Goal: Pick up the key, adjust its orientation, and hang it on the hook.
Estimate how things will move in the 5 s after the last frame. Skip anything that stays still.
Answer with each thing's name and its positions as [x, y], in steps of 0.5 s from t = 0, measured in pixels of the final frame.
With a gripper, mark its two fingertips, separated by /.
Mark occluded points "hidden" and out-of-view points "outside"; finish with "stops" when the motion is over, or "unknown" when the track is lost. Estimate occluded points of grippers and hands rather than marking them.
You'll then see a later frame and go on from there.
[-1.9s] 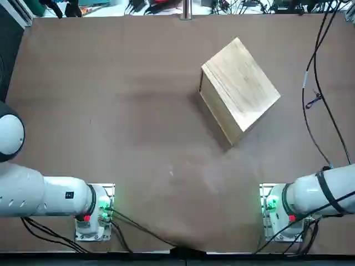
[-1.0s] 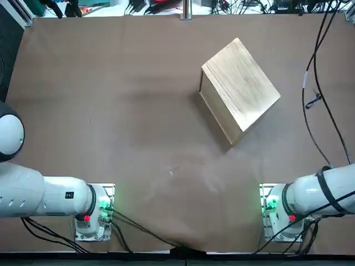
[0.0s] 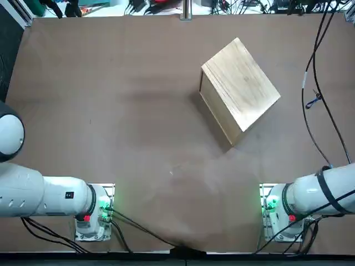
right gripper: [289, 13]/[308, 13] [291, 12]/[310, 12] [301, 16]/[320, 19] [312, 20]/[331, 26] [319, 29]/[337, 39] [326, 40]/[342, 53] [332, 52]/[346, 68] [329, 64]/[341, 81] [321, 78]/[331, 93] [313, 89]/[323, 103] [307, 95]/[317, 110]

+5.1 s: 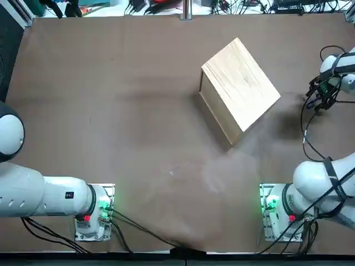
key with blue strap: [314, 100] [314, 100] [314, 100] [314, 100] [314, 100] [314, 98] [317, 85] [318, 66] [310, 61] [299, 56] [286, 49]
right gripper: [306, 96]/[316, 111] [305, 98]/[315, 113] [304, 98]/[314, 113] [305, 101]/[312, 112] [306, 103]/[311, 109] [307, 104]/[310, 107] [310, 92]/[313, 93] [313, 72]/[316, 74] [305, 66]/[308, 68] [296, 62]/[298, 64] [288, 57]/[290, 59]

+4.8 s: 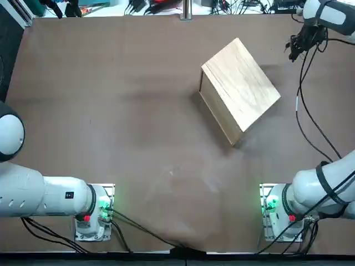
key with blue strap: [290, 52] [279, 43] [267, 40] [258, 41] [252, 44] [250, 47] [250, 47] [250, 48] [250, 51] stops
right gripper: [291, 59]/[293, 61] [282, 52]/[285, 54] [273, 49]/[275, 50] [265, 49]/[267, 50] [258, 50]/[260, 51] [255, 52]/[257, 53] [254, 53]/[256, 53] [254, 53]/[256, 54] [254, 56]/[255, 57] stops

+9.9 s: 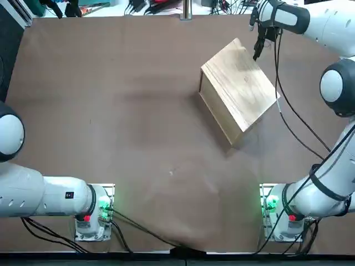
right gripper: [254, 55]/[255, 60] [257, 46]/[255, 58] [270, 42]/[266, 50] [277, 34]/[274, 42] [281, 28]/[287, 34] [285, 23]/[302, 27] [289, 22]/[307, 25] [293, 21]/[312, 24] [293, 18]/[312, 21] [293, 16]/[312, 18] [293, 14]/[311, 16]

